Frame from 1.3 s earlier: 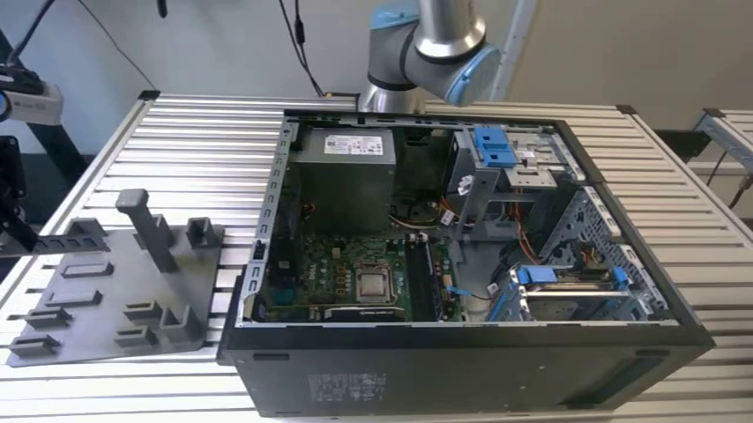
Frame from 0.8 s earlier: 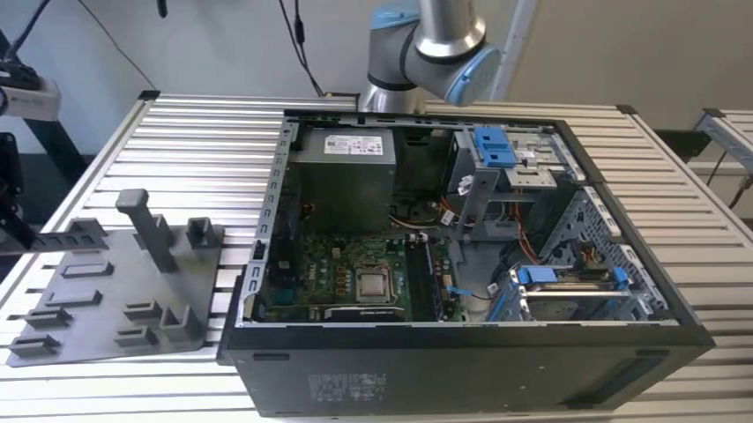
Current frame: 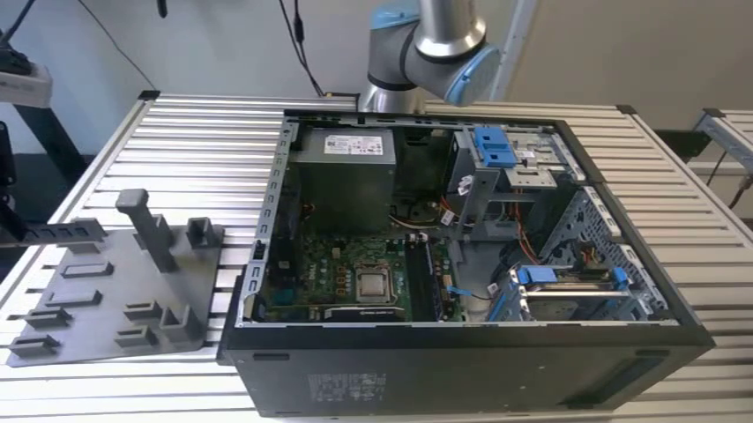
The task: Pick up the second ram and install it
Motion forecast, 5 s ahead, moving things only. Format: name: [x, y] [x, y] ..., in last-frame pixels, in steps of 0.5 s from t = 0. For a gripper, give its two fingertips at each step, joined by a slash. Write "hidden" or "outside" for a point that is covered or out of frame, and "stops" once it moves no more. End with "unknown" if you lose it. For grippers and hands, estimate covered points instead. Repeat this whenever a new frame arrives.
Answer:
RAM stick: [21, 235] [18, 231] [14, 227] [10, 223] [7, 219] [4, 215] [2, 210] [0, 205] [0, 201] [0, 197] [0, 194]
gripper: [18, 239]/[16, 243] [14, 235]/[12, 238] [11, 232]/[9, 235] [8, 228]/[5, 232] [4, 225]/[2, 228] outside outside outside outside outside outside

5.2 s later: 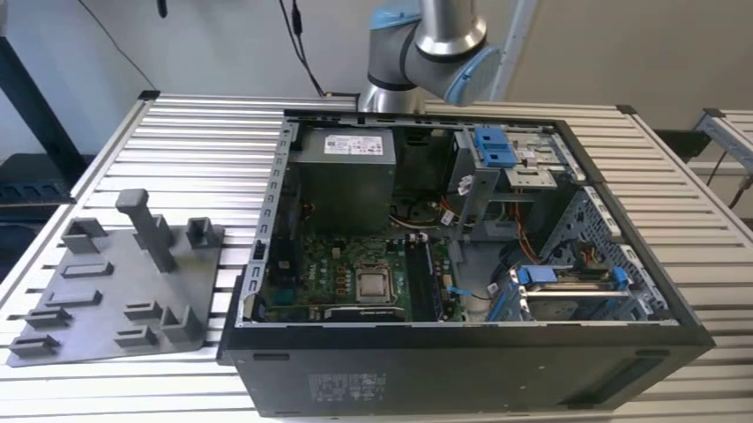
RAM stick: [0, 193] [0, 193] [0, 193] [9, 193] [18, 193] [27, 194] [36, 194] [37, 192] stops
gripper: outside outside outside outside [16, 198]/[13, 201] [29, 197]/[27, 201] [40, 197]/[38, 201] stops

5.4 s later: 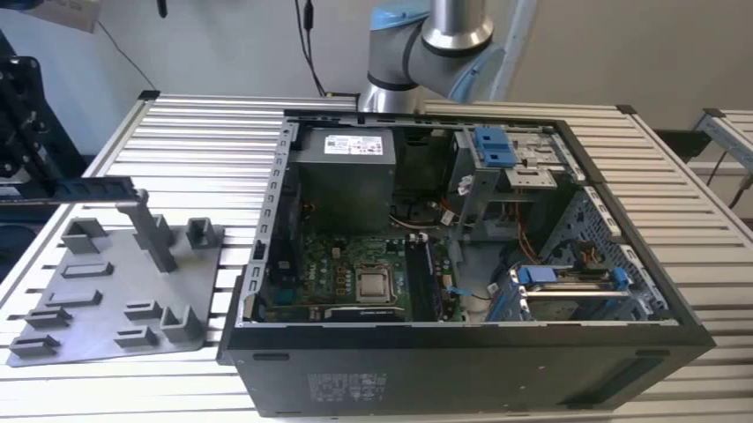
RAM stick: [45, 190] [56, 192] [69, 194] [80, 196] [88, 197] [96, 198] [104, 199] [109, 201] [114, 202] [118, 203] [123, 203]
gripper: [48, 196]/[46, 200] [59, 198]/[57, 201] [72, 199]/[70, 203] [82, 201]/[80, 204] [90, 202]/[88, 205] [96, 203]/[94, 206] [101, 204]/[100, 207] [107, 205]/[105, 208] [114, 206]/[112, 209] stops

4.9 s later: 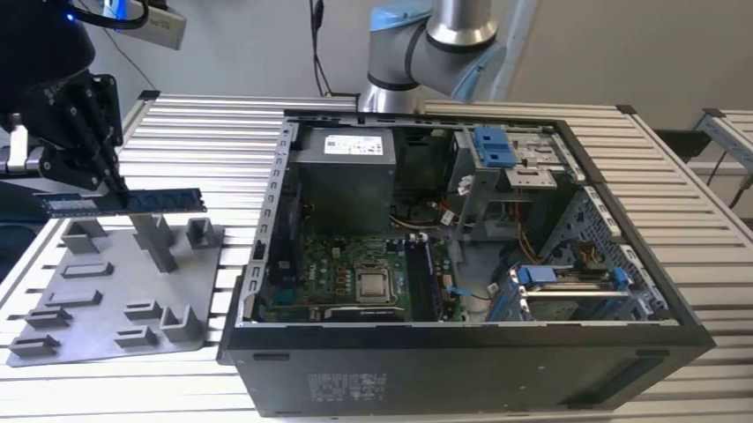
RAM stick: [121, 203] [129, 203] [136, 203] [147, 203] [169, 203] [186, 203] [203, 203] [221, 203] [247, 203] [269, 203] [290, 203]
gripper: [119, 207]/[117, 210] [121, 207]/[119, 210] [131, 207]/[130, 210] [147, 207]/[146, 210] [167, 207]/[166, 210] [184, 206]/[183, 210] [204, 206]/[204, 209] [225, 206]/[224, 209] [246, 206]/[245, 209] [269, 205]/[269, 209] [290, 205]/[290, 208]

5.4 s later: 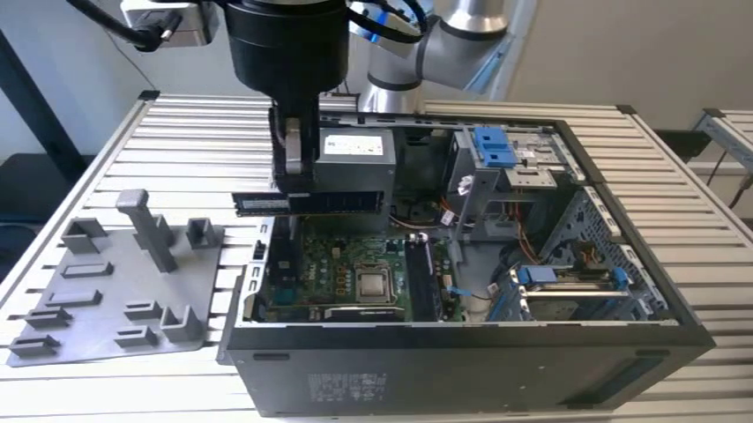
RAM stick: [307, 203] [327, 203] [347, 203] [368, 203] [388, 203] [408, 203] [429, 203] [440, 203] [445, 203] [447, 200] [449, 197]
gripper: [308, 205]/[308, 208] [328, 204]/[328, 208] [346, 204]/[347, 207] [365, 204]/[366, 207] [384, 204]/[384, 207] [403, 203]/[404, 206] [422, 203]/[424, 206] [434, 203]/[435, 206] [438, 203]/[439, 206] stops

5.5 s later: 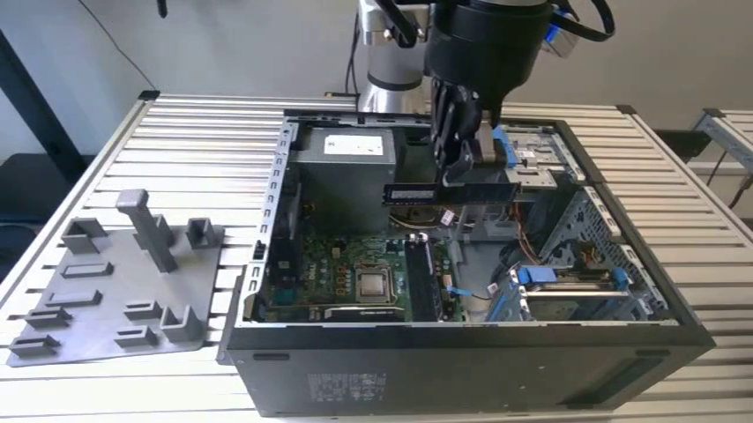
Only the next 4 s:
RAM stick: [452, 194] [450, 186] [448, 179] [445, 172] [442, 164] [440, 157] [438, 149] stops
gripper: [442, 193]/[444, 196] [442, 186]/[443, 189] [439, 178]/[440, 181] [437, 170]/[438, 173] [434, 162]/[435, 165] [432, 155]/[433, 157] [430, 148]/[430, 150] stops

